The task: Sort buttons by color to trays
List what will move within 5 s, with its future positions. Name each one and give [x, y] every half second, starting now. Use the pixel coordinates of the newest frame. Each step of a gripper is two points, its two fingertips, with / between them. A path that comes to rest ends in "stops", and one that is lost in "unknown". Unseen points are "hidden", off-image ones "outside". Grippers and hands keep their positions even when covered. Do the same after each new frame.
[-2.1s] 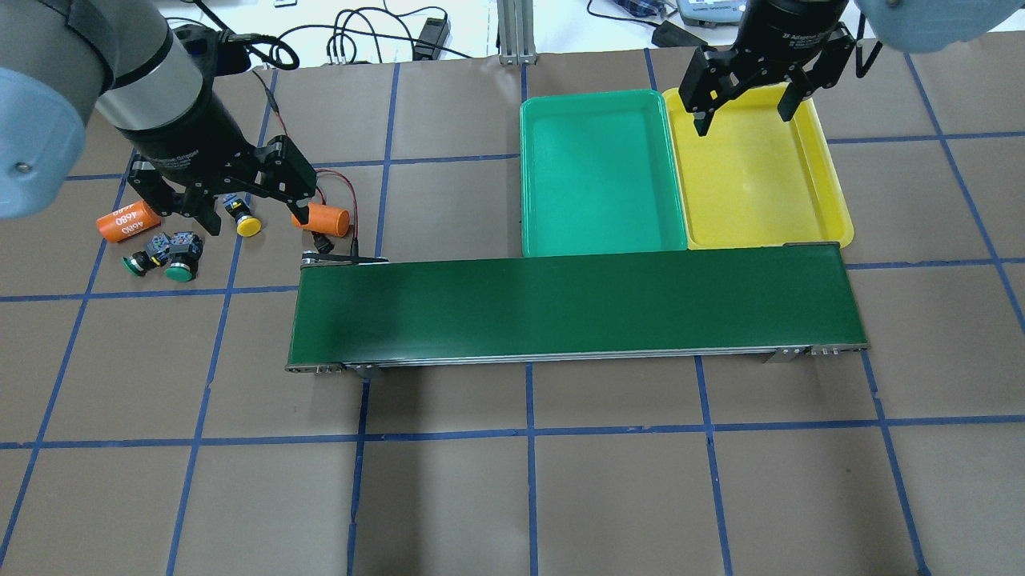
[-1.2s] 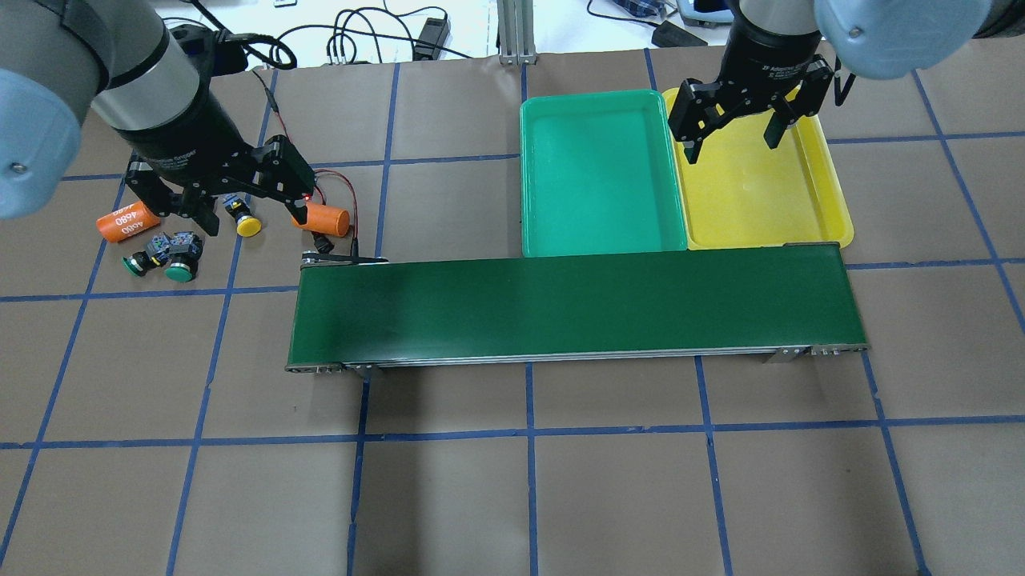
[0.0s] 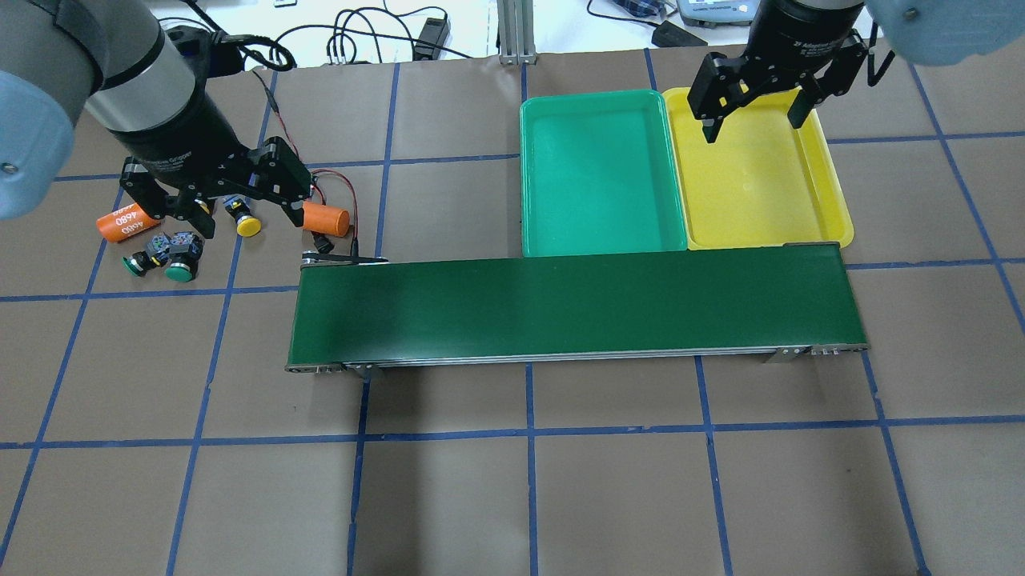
robot's left gripper: [217, 232]/[297, 221] [215, 229]/[295, 218] [210, 229]/[291, 217] [167, 214]/[245, 196] [97, 216]/[166, 188] [63, 222]/[124, 195] [52, 202]/[110, 180] [74, 215]/[129, 196] [82, 217]/[135, 199] [89, 219]/[141, 201] [94, 220]/[145, 203]

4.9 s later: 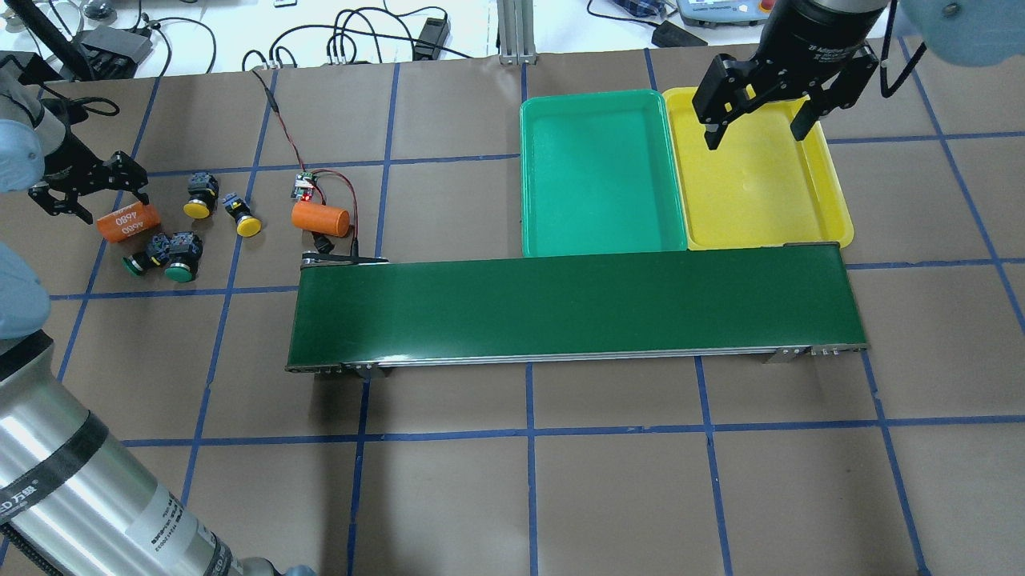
orange cylinder labeled 4680: [128, 221] [128, 221] [128, 219] [130, 192] [217, 167] [278, 234] [304, 272] [319, 290] [331, 295] [342, 300] [354, 304]
robot's left gripper: [93, 220]/[145, 202] [99, 225]/[150, 208] [101, 221]/[149, 206] [105, 193]/[154, 179] [190, 159]/[243, 156] [255, 230]/[307, 231] [279, 266]/[332, 270] [294, 285]/[345, 289] [294, 290]/[350, 295] [285, 263]/[343, 269] [260, 192]/[319, 199]

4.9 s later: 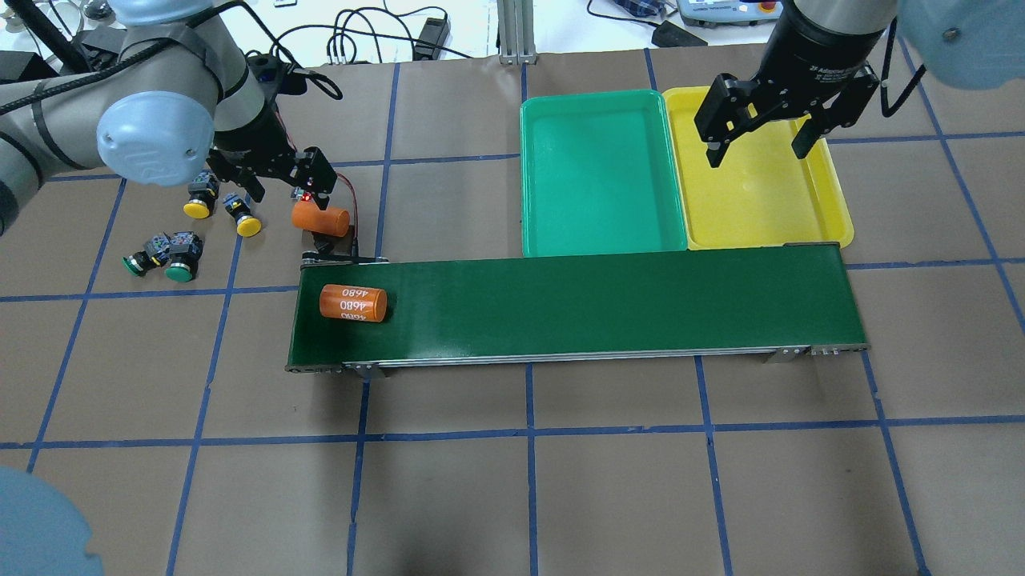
orange cylinder labeled 4680: [352, 304] [366, 303] [381, 302] [396, 302] [410, 301] [423, 300] [437, 300] [450, 299] [463, 299] [476, 298] [489, 298]
plain orange cylinder: [320, 219] [320, 219] [320, 219] [320, 219] [320, 219] [321, 218] [321, 216] [322, 215] [320, 236] [319, 260] [318, 283]
robot's left gripper: [264, 200]/[323, 207] [266, 176]/[322, 184] [291, 169]/[343, 173] [293, 186]/[342, 186] [298, 196]/[347, 197] [301, 204]/[348, 209] [300, 209]/[347, 217] [304, 204]/[347, 211] [292, 192]/[337, 197] [289, 227]/[340, 224] [295, 275]/[347, 271]
robot's right gripper: [713, 161]/[792, 154] [710, 158]/[790, 149] [710, 184]/[790, 176] [691, 211]/[760, 199] [703, 243]/[747, 212] [769, 278]/[787, 232] [818, 285]/[814, 230] [811, 306]/[799, 247] [788, 312]/[772, 252] [763, 310]/[745, 251] [750, 309]/[733, 251]

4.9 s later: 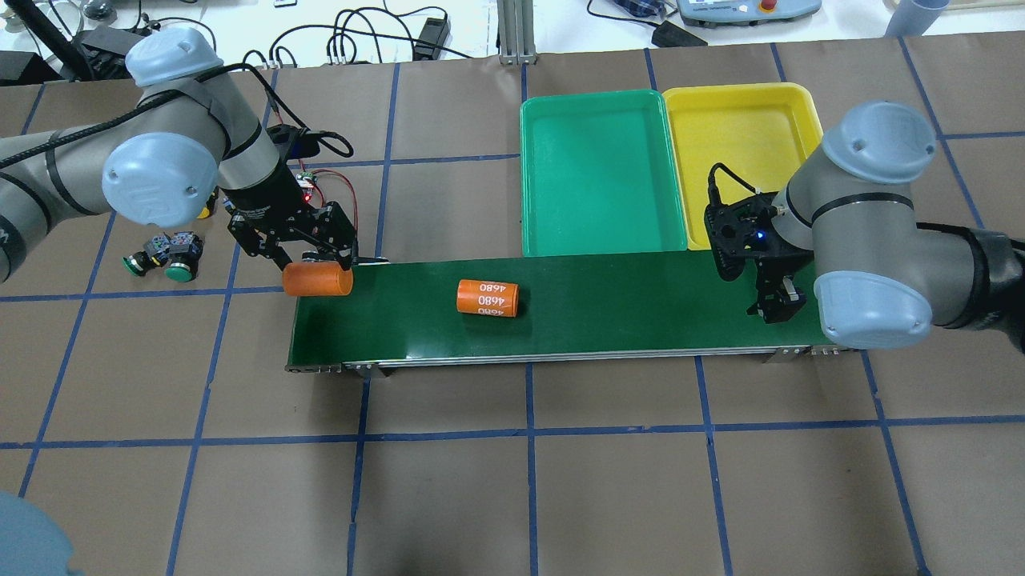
orange cylinder labeled 4680: [487, 298] [501, 297] [515, 297] [530, 296] [543, 296] [557, 296] [571, 294] [586, 294] [600, 293] [615, 293] [629, 292]
plain orange cylinder: [317, 280] [326, 298] [338, 301] [352, 302] [365, 302] [379, 302] [394, 301] [407, 301] [420, 301] [434, 301] [448, 300]
robot's left gripper: [294, 272]/[346, 268] [302, 292]/[353, 288] [297, 289]/[353, 285] [259, 233]/[320, 230] [188, 183]/[251, 175] [176, 194]/[233, 184] [186, 191]/[240, 181] [199, 206]/[249, 190] [209, 217]/[257, 198] [230, 216]/[253, 207] [235, 194]/[253, 188]

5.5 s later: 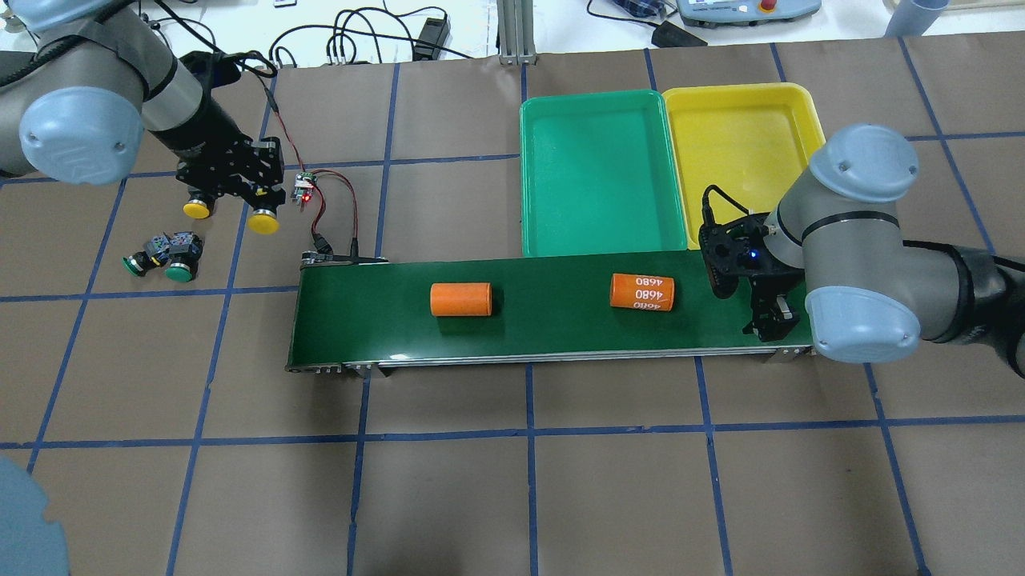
orange cylinder labeled 4680: [642, 291] [657, 291] [671, 291] [685, 290] [699, 290] [714, 288] [729, 288] [743, 289] [757, 296] [770, 296] [783, 296]
plain orange cylinder: [461, 299] [474, 299] [489, 298] [504, 298] [518, 296] [533, 296] [548, 296] [562, 295] [576, 294] [589, 294] [602, 294]
yellow push button: [263, 210] [289, 277] [297, 289] [304, 293] [322, 294] [337, 293] [351, 293] [365, 292] [378, 291] [390, 291] [403, 291]
robot's left gripper: [261, 205]/[282, 201] [293, 272]/[312, 270] [300, 282]/[319, 281] [305, 284]/[324, 283] [291, 282]/[336, 279] [232, 252]/[292, 248] [131, 225]/[192, 225] [125, 227]/[182, 230] [129, 231]/[185, 234] stops

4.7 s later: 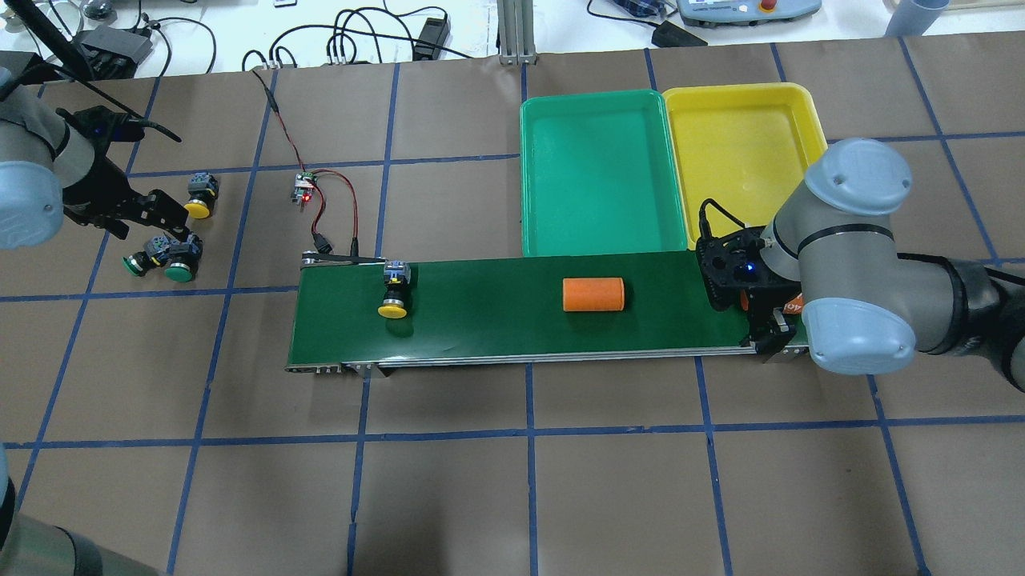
orange cylinder labeled 4680: [774, 296] [787, 296] [800, 296] [809, 296] hidden hidden hidden hidden hidden hidden hidden
plain orange cylinder: [593, 294] [606, 294] [620, 293] [632, 293] [639, 294] [636, 298] [631, 303] [632, 305] [635, 302] [640, 300] [648, 298]
yellow push button: [394, 291] [408, 291] [421, 290] [434, 289] [448, 288] [460, 288] [471, 288] [484, 288] [497, 287] [509, 286] [522, 285]
yellow push button: [200, 195] [200, 195] [200, 195] [200, 195] [200, 195] [200, 195] [202, 190] [208, 188] [220, 198] [246, 223] [284, 261]
robot's left gripper: [130, 235]/[185, 237] [136, 230]/[190, 232] [156, 221]/[206, 222] [158, 206]/[206, 207] [168, 197]/[215, 197] [180, 197]/[224, 196] [200, 200]/[219, 200] [205, 184]/[225, 184] [211, 192]/[233, 191] [243, 235]/[266, 233] [286, 271]/[310, 269]
robot's right gripper: [743, 341]/[726, 284] [743, 341]/[726, 285] [741, 340]/[725, 283] [732, 339]/[715, 281] [703, 335]/[688, 277] [682, 332]/[668, 273] [671, 332]/[659, 272] [655, 329]/[644, 269] [649, 328]/[638, 268] [645, 328]/[634, 268] [662, 329]/[648, 270]

